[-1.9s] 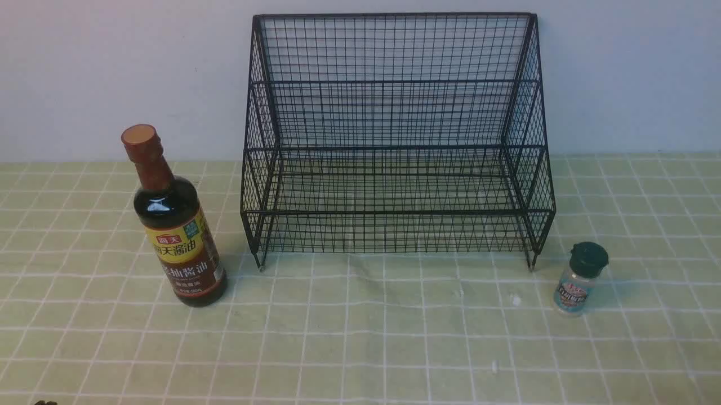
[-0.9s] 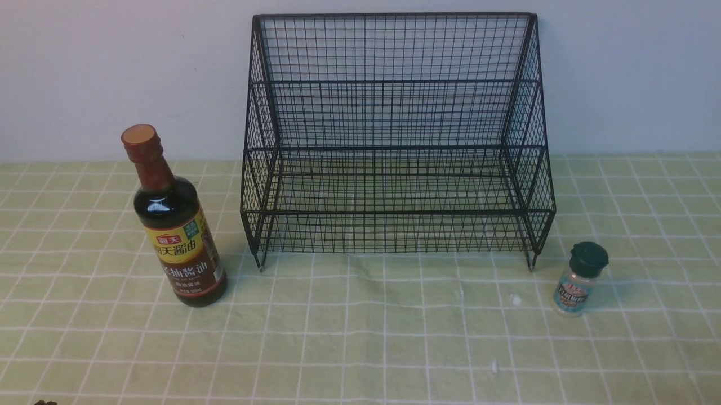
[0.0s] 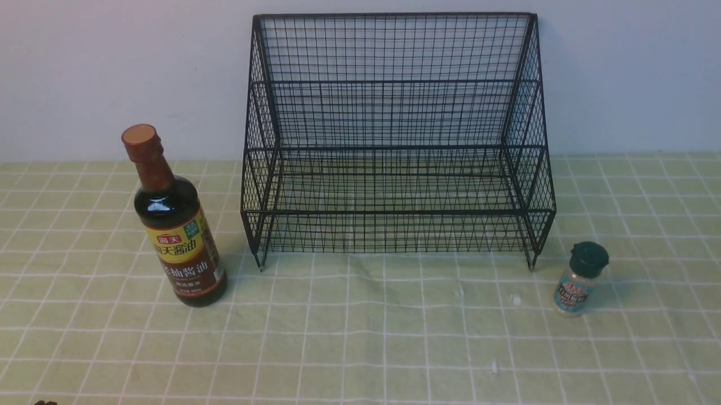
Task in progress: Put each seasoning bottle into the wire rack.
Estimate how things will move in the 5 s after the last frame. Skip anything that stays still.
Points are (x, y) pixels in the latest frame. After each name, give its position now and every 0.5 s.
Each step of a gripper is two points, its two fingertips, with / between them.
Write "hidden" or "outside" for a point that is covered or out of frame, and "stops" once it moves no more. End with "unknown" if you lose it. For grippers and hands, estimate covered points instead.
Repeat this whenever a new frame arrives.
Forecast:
small green-capped spice jar: (579, 278) (579, 278) (579, 278) (579, 278) (603, 255) (590, 156) (532, 158) (503, 197) (500, 205) stops
robot's right gripper: outside outside (615, 239)/(663, 237) (569, 261)/(621, 252) (587, 266)/(614, 260) (630, 116)/(664, 107) (503, 152)/(527, 139) (490, 194)/(512, 182) (488, 193)/(522, 173) outside outside

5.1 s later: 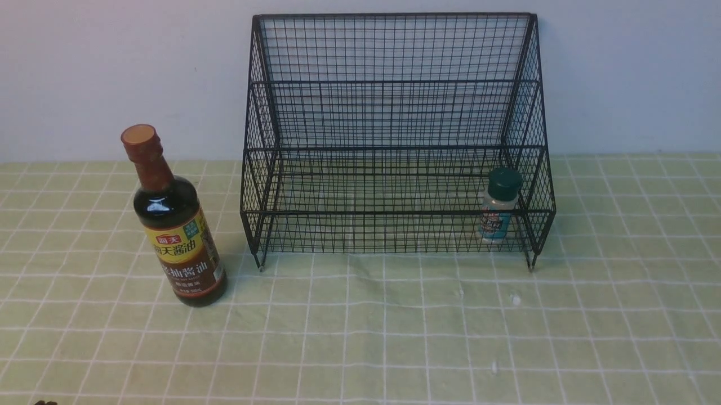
robot's left gripper: outside outside outside outside outside outside outside (70, 175)/(70, 175) (119, 134)/(119, 134) (127, 110)/(159, 119) (136, 163)/(182, 176)

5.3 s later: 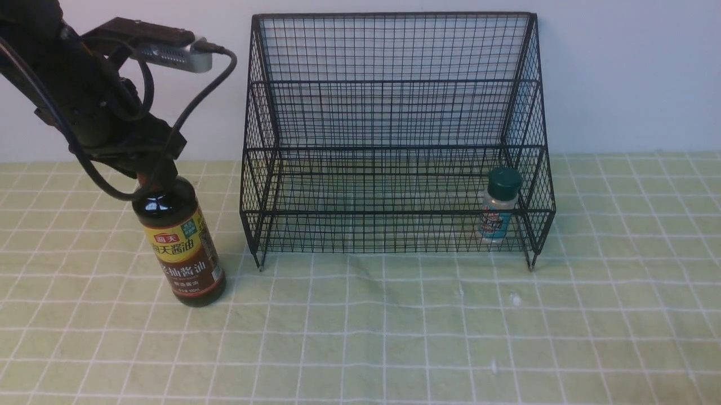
dark soy sauce bottle: (173, 222) (169, 220) (136, 123) (163, 45) (222, 39) (274, 54) (297, 102) (302, 118) (311, 121) stops
robot's left gripper: (145, 174)/(171, 181) (143, 171)/(166, 177) (99, 61)/(127, 70) outside outside outside (283, 33)/(303, 37) (292, 61)/(311, 65) (288, 56)/(319, 62) outside outside

